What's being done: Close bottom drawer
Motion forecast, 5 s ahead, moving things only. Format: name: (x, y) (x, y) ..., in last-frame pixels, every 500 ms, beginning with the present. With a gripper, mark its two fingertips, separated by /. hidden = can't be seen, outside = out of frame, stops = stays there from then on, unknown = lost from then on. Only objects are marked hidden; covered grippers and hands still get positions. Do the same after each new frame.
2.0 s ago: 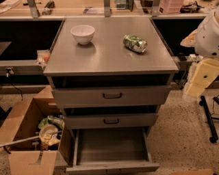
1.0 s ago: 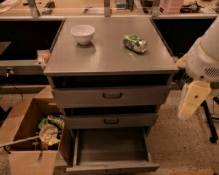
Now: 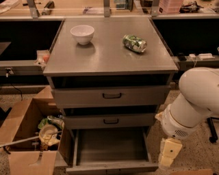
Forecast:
robot gripper with yellow fingers: (164, 168)/(160, 161) (159, 170)/(156, 164) (148, 174)/(145, 174) (135, 174)/(132, 174) (127, 174)/(124, 174) (124, 174)/(121, 174) (122, 174)/(119, 174) (113, 174)/(111, 174) (109, 174)/(107, 174) (108, 174)/(106, 173) (107, 174)/(106, 172)

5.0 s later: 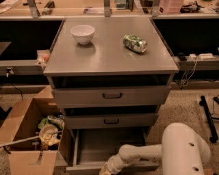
grey drawer with black handle: (112, 151) (112, 151) (112, 150) (112, 148) (112, 147) (111, 145) (111, 145) (111, 143) (111, 142) (111, 140) (111, 138)
robot gripper with yellow fingers: (107, 174)/(106, 172) (107, 174)/(106, 171) (107, 173)/(106, 169) (108, 171)/(106, 167) (108, 169)/(107, 166) (107, 167)/(106, 163) (107, 166)/(105, 163) (106, 164)/(104, 161) (104, 162)/(103, 158) (103, 159)/(102, 155) (101, 157)/(101, 154)

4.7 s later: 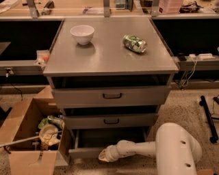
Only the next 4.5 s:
grey drawer with black handle: (111, 139) (111, 138) (111, 137) (111, 135) (111, 134) (111, 134) (111, 133) stops
robot gripper with yellow fingers: (102, 158)/(102, 154) (101, 157)/(101, 153) (99, 156)/(100, 152) (99, 153)/(100, 149) (100, 151)/(100, 148) (100, 150)/(100, 146) (100, 148)/(100, 144) (100, 147)/(100, 143) stops

